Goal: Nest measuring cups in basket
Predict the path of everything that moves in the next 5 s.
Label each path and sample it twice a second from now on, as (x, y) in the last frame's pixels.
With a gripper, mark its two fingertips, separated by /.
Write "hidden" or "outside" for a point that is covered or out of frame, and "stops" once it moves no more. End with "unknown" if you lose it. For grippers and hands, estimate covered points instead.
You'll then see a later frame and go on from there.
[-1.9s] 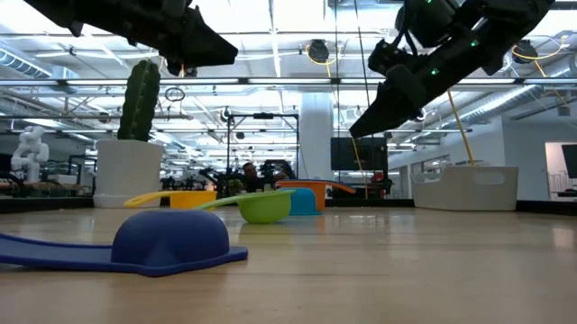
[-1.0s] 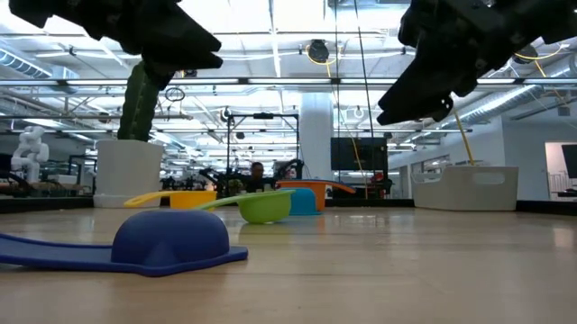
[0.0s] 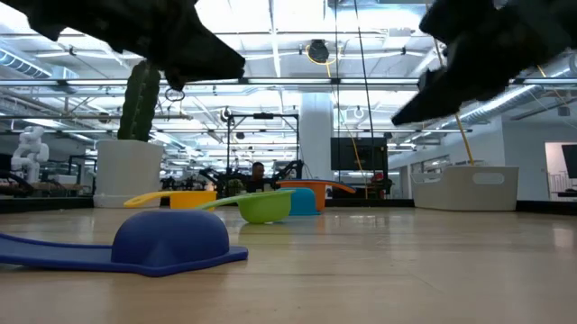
robot's left gripper: (244, 74)/(245, 65) (243, 94)/(245, 92) (236, 32)/(237, 11) outside outside (215, 5)/outside (235, 0)/outside outside outside outside (263, 2)/outside
robot's right gripper: (404, 117)/(394, 125) (434, 137)/(422, 146) (435, 25)/(423, 65) outside outside outside outside outside outside outside outside

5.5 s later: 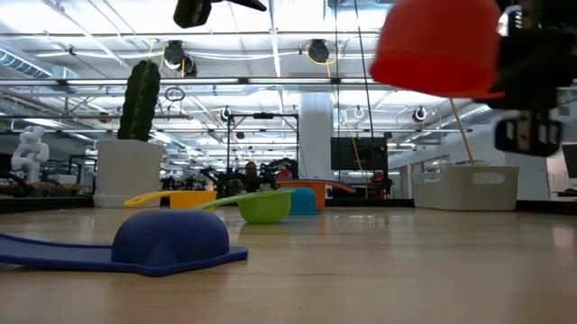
red measuring cup: (438, 49) (359, 15) (331, 19) (337, 12) (347, 3) (349, 1) hidden hidden (353, 1) (340, 2) (338, 2)
robot's left gripper: (265, 10)/outside (269, 20)/(278, 1) (274, 23)/(281, 4) outside outside outside outside outside outside outside outside
robot's right gripper: (472, 96)/(472, 96) (392, 37)/(392, 37) (366, 20)/(366, 20) (379, 12)/(379, 12) outside outside outside outside outside stops

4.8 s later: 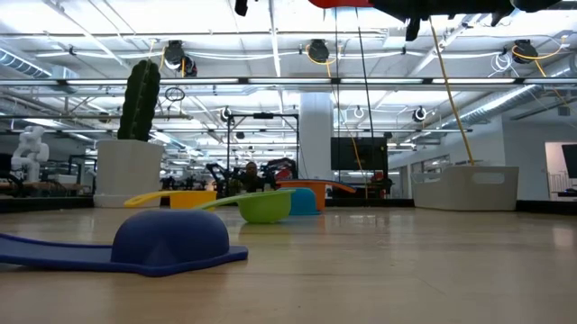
robot's left gripper: outside outside outside outside (298, 1)/outside (295, 8)/outside (294, 1)/outside (293, 5)/outside (299, 1)/outside outside (295, 14)/(301, 3)

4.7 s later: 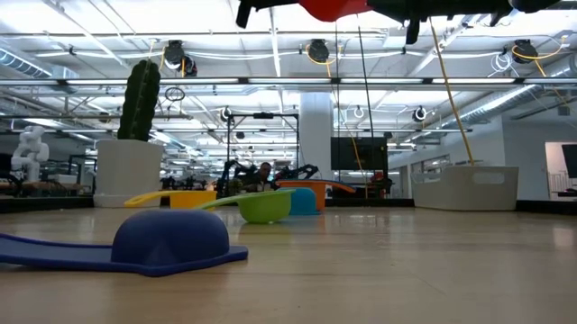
red measuring cup: (332, 6) (332, 6) (333, 7) (333, 8) (334, 9) (331, 18) (235, 138) (210, 185) (208, 198) stops
green measuring cup: (258, 205) (258, 205) (258, 205) (258, 205) (258, 205) (258, 205) (259, 205) (266, 206) (271, 206) stops
yellow measuring cup: (182, 200) (182, 200) (182, 200) (182, 200) (182, 200) (182, 200) (181, 199) (168, 199) (159, 200) stops
light blue measuring cup: (298, 202) (298, 202) (298, 202) (298, 202) (298, 202) (298, 202) (256, 199) hidden hidden hidden hidden
robot's left gripper: outside (296, 9)/outside (298, 7)/(300, 4) (298, 8)/(298, 7) (299, 5)/(299, 5) (300, 4)/(300, 4) (299, 9)/(299, 9) (273, 51)/(273, 51) (169, 99)/(172, 90) (144, 156)/(174, 130) (137, 195)/(170, 166)
robot's right gripper: (366, 3)/(366, 3) (366, 3)/(366, 3) (366, 3)/(366, 3) (366, 1)/(366, 5) outside/(366, 0) (366, 0)/(366, 5) (366, 8)/(365, 17) (366, 9)/(365, 18) (367, 15)/(366, 25) (368, 23)/(368, 33) (367, 21)/(366, 32)

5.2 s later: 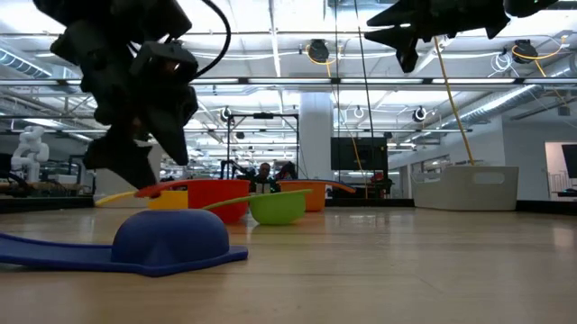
red measuring cup: (208, 198) (212, 194) (222, 153) (248, 68) (250, 22) (239, 14) (235, 14) stops
robot's left gripper: (156, 196)/(182, 165) (175, 203)/(186, 181) (201, 168)/(202, 166) (260, 51)/(260, 49) (263, 4)/(263, 3) (254, 1)/outside outside stops
robot's right gripper: (365, 24)/(364, 35) (364, 21)/(363, 32) (361, 6)/(360, 15) (356, 6)/(356, 8) (326, 9)/(326, 11) outside/(277, 5) outside/(268, 11) outside/(270, 17) outside/(266, 13) outside/(247, 5) outside/(248, 1)

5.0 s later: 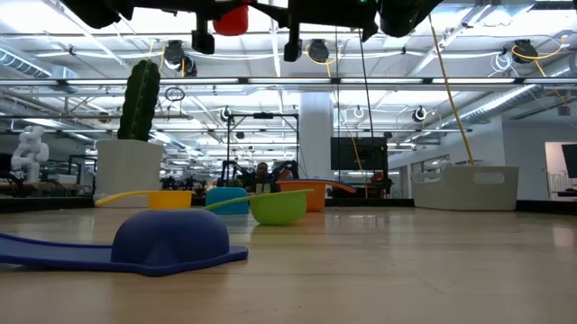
red measuring cup: (232, 17) (232, 22) (257, 33) (287, 66) (291, 96) (295, 125) (296, 144) (300, 165) (300, 170) (301, 177) (301, 184)
robot's left gripper: (248, 0)/outside (251, 1)/outside (249, 22)/outside (247, 30)/(251, 7) (246, 33)/(250, 11) stops
robot's right gripper: outside/(248, 1) (252, 4)/(252, 4) (284, 12)/(284, 12) (321, 46)/(321, 46) (331, 76)/(331, 76) (332, 104)/(332, 104) (332, 116)/(332, 116) (338, 136)/(338, 137) (335, 144)/(335, 145) (332, 148)/(334, 161) (329, 149)/(333, 161)

